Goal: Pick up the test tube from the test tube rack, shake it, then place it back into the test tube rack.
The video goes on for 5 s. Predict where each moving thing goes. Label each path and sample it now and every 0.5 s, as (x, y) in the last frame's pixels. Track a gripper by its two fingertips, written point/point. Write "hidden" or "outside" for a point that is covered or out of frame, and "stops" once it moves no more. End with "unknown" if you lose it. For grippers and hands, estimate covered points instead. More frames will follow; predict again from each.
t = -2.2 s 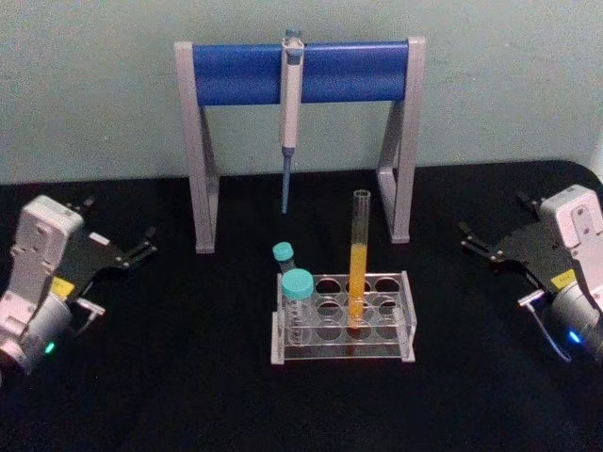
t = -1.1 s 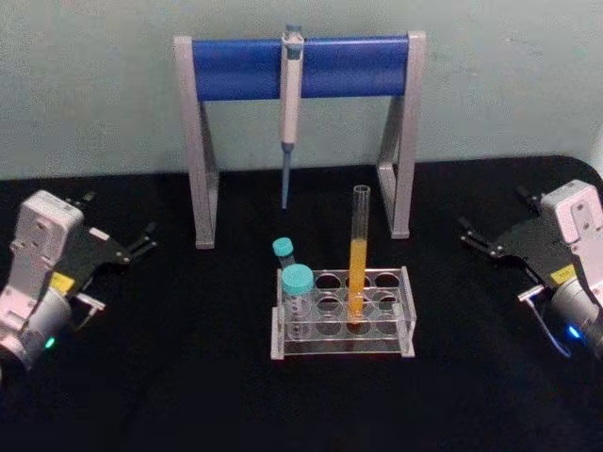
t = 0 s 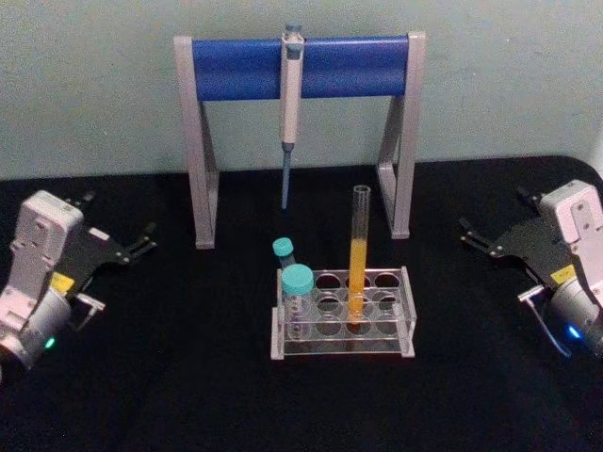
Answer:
robot's right gripper: (469, 230)/(522, 200) (469, 230)/(522, 200) (470, 231)/(524, 201) (451, 252)/(504, 223) (409, 270)/(455, 242) (374, 270)/(414, 243) (349, 257)/(386, 231) (335, 260)/(371, 233) (334, 262)/(370, 235) (341, 255)/(362, 239) (350, 251)/(358, 244)

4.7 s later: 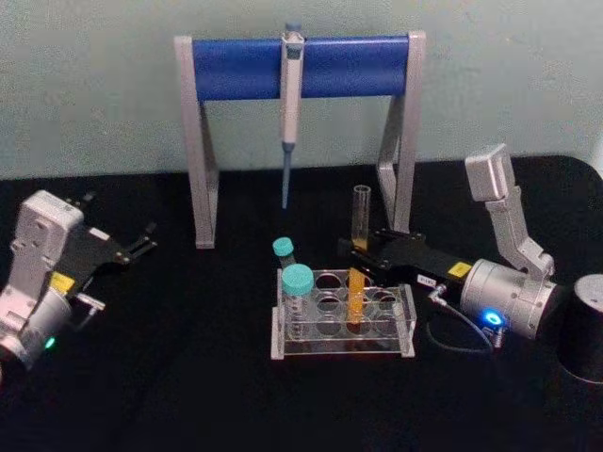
glass test tube with orange liquid: (358, 257) (356, 255) (356, 251) (359, 227) (363, 202) (379, 184) (391, 212) (361, 203) (380, 183) (377, 215) (361, 220)
robot's right gripper: (345, 252)/(360, 242) (350, 251)/(358, 244) (350, 248)/(358, 241) (355, 234)/(364, 225) (358, 194)/(368, 184) (371, 178)/(382, 169) (382, 221)/(392, 211) (353, 194)/(363, 186) (378, 177)/(390, 169) (397, 208)/(408, 199) (343, 228)/(352, 219)

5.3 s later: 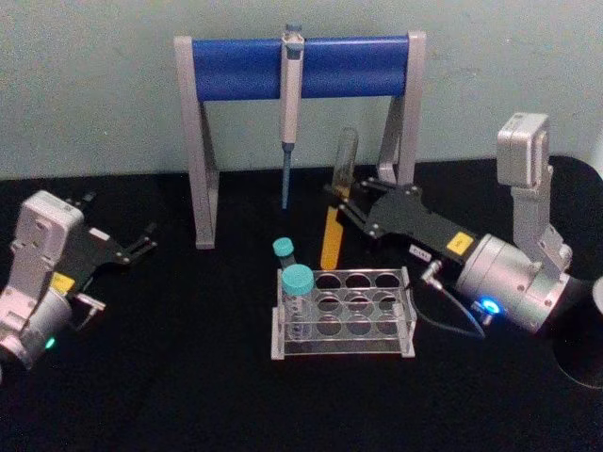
glass test tube with orange liquid: (339, 200) (369, 180) (376, 182) (388, 193) (386, 221) (352, 205) (370, 183) (373, 182) (373, 182) (371, 191) (367, 208)
robot's right gripper: (332, 197)/(342, 188) (363, 178)/(374, 170) (366, 177)/(377, 170) (388, 183)/(399, 175) (373, 226)/(383, 217) (342, 192)/(352, 184) (365, 180)/(375, 172) (367, 180)/(377, 172) (365, 179)/(376, 172) (365, 184)/(375, 176) (359, 210)/(369, 202)

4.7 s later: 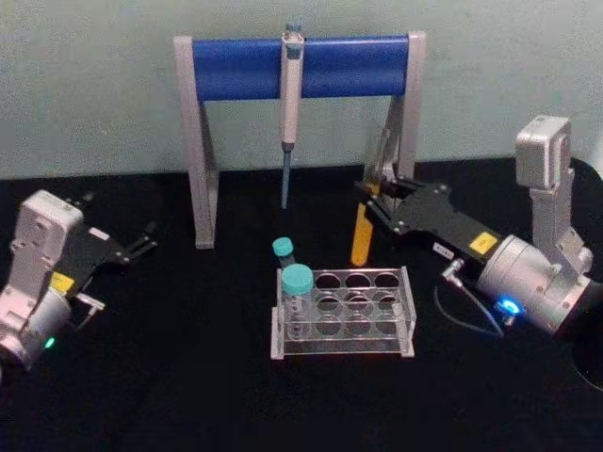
glass test tube with orange liquid: (370, 197) (366, 215) (364, 226) (363, 241) (362, 254) (361, 262) (361, 265) (358, 260) (354, 256) stops
robot's right gripper: (362, 197)/(373, 189) (359, 213)/(369, 205) (358, 222)/(368, 213) (357, 235)/(367, 227) (356, 246)/(366, 238) (356, 256)/(366, 248) (354, 260)/(364, 252) (351, 261)/(366, 249) (340, 269)/(376, 240) (348, 270)/(390, 235) (427, 260)/(481, 234)

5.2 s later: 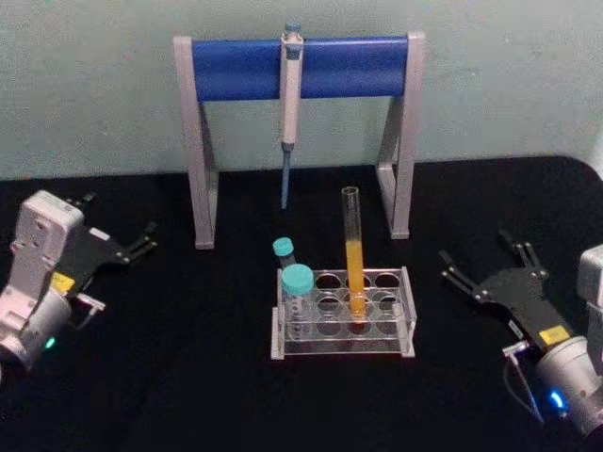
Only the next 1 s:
robot's right gripper: (446, 265)/(503, 245) (436, 297)/(490, 277) (435, 298)/(489, 279)

